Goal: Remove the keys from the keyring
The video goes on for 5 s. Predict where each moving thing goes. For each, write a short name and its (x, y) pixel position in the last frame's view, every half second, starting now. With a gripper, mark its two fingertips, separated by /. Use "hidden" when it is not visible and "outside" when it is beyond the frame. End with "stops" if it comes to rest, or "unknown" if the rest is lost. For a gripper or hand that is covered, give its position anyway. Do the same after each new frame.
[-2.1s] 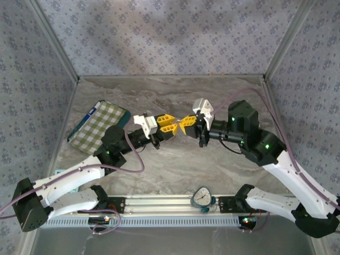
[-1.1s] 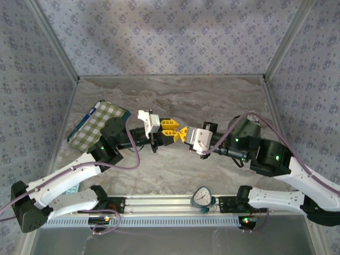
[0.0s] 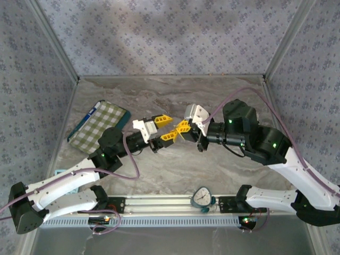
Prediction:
keyring with yellow tag: (178, 131) (179, 130) (180, 130) (181, 129) (175, 131) (174, 135) (174, 137) (173, 139) (172, 135) (169, 130) (167, 126)
small silver key: (178, 127) (179, 126) (180, 125) (181, 124) (182, 129) (181, 134) (179, 135) (178, 136) hidden hidden hidden
robot's left gripper: (173, 120)/(178, 131) (174, 117)/(180, 131) (176, 121)/(179, 129) (176, 124)/(177, 125) (177, 124)/(177, 125) (179, 128)/(179, 128) (178, 129)/(178, 130) (177, 133)/(178, 133) (176, 133)/(176, 134) (173, 128)/(173, 128) (169, 119)/(172, 123)
robot's right gripper: (177, 129)/(177, 128) (178, 128)/(178, 128) (178, 127)/(179, 127) (180, 126)/(180, 126) (182, 131)/(182, 131) (181, 137)/(182, 137) (178, 139)/(178, 139) (176, 141)/(176, 141) (174, 139)/(174, 139) (167, 130)/(167, 130) (165, 126)/(165, 126)

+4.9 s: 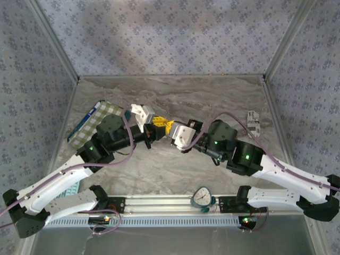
keyring with yellow tag: (167, 127) (168, 121) (166, 121) (173, 119) (173, 115) (170, 117) (170, 117) (170, 118) (169, 118) (169, 117) (176, 110)
small silver key: hidden (169, 118) (169, 118) (177, 116) (180, 111) (178, 110) (177, 111) (177, 111) (177, 109) (178, 108) (181, 105)
robot's left gripper: (169, 122)/(171, 125) (165, 109)/(173, 118) (161, 116)/(174, 134) (145, 122)/(159, 140) (154, 96)/(158, 102) (166, 101)/(163, 109) (172, 107)/(169, 115) (173, 110)/(171, 114) (172, 112)/(172, 112) (161, 103)/(161, 103) (159, 101)/(160, 108)
robot's right gripper: (165, 128)/(165, 127) (167, 120)/(167, 120) (170, 120)/(170, 120) (182, 119)/(182, 119) (176, 114)/(176, 114) (178, 114)/(178, 114) (177, 115)/(177, 115) (176, 114)/(176, 114) (176, 113)/(176, 113) (178, 110)/(178, 110) (180, 108)/(180, 107)

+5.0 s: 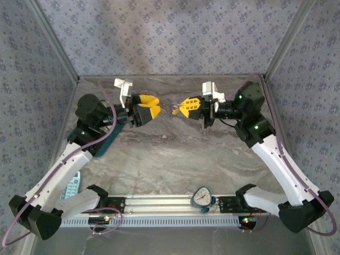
keyring with yellow tag: (176, 110) (171, 115) (170, 116) (177, 113) (173, 115) (172, 114) (171, 115) (172, 114) (171, 115) (166, 114) (157, 112)
small silver key: (181, 105) (177, 107) (176, 107) (181, 105) (177, 106) (177, 107) (178, 107) (178, 107) (177, 107) (181, 109) (186, 113)
robot's left gripper: (159, 101)/(160, 108) (168, 103)/(170, 112) (171, 109)/(171, 109) (160, 104)/(160, 106) (168, 101)/(170, 112) (172, 106)/(172, 107) (162, 103)/(163, 107) (169, 101)/(171, 110) (172, 107)/(172, 108) (164, 100)/(164, 100) (156, 105)/(156, 105)
robot's right gripper: (180, 108)/(180, 107) (177, 109)/(177, 109) (176, 110)/(176, 110) (181, 108)/(181, 108) (178, 109)/(178, 109) (177, 109)/(177, 108) (180, 108)/(180, 108) (178, 110)/(178, 110) (178, 110)/(178, 110) (178, 115)/(178, 114) (185, 115)/(185, 115)

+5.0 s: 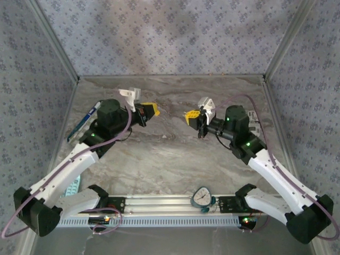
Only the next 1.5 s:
keyring with yellow tag: (157, 112) (150, 136) (147, 133) (147, 133)
robot's left gripper: (155, 105)/(156, 105) (146, 129)/(146, 129) (135, 128)/(147, 125) (124, 123)/(142, 120)
robot's right gripper: (186, 115)/(186, 115) (202, 131)/(203, 131) (204, 132)/(205, 132) (207, 124)/(224, 127)

